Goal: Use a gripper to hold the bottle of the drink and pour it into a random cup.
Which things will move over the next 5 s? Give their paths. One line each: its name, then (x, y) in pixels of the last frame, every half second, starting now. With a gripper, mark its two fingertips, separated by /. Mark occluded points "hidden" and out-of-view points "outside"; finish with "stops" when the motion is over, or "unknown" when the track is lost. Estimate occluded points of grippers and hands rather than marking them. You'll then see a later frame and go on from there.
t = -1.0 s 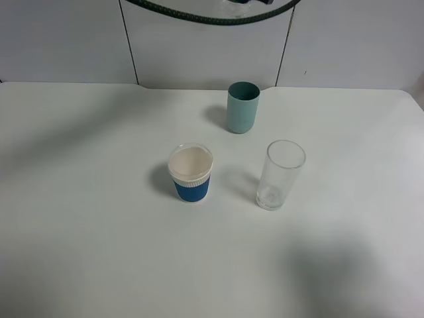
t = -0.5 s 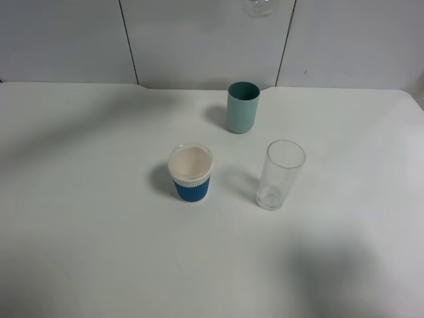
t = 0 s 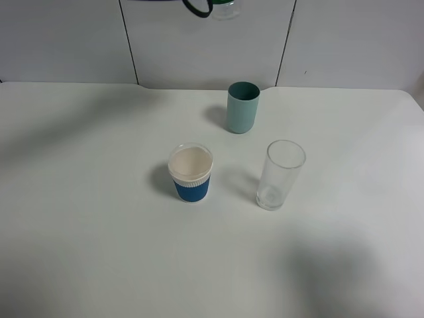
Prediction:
clear plastic bottle with green label: (225, 1) (183, 8) (136, 39) (141, 68) (153, 88) (152, 104) (154, 111) stops
black robot gripper: outside (200, 31)/(198, 13) (154, 71)/(153, 54) (155, 105)/(157, 89) (164, 126)/(168, 109) (162, 138)/(166, 122) (164, 145)/(168, 129) (164, 143)/(171, 126) (156, 126)/(152, 115) (146, 104)/(128, 101) (100, 67)/(69, 58)

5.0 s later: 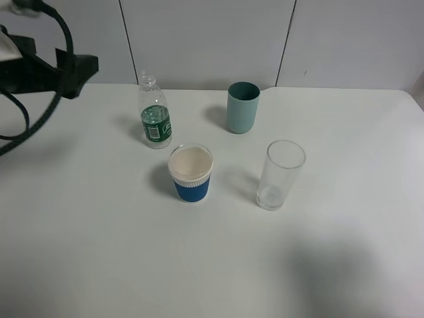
black robot gripper: (97, 64)/(64, 54) (23, 7)/(7, 1) outside outside outside outside outside outside outside outside outside

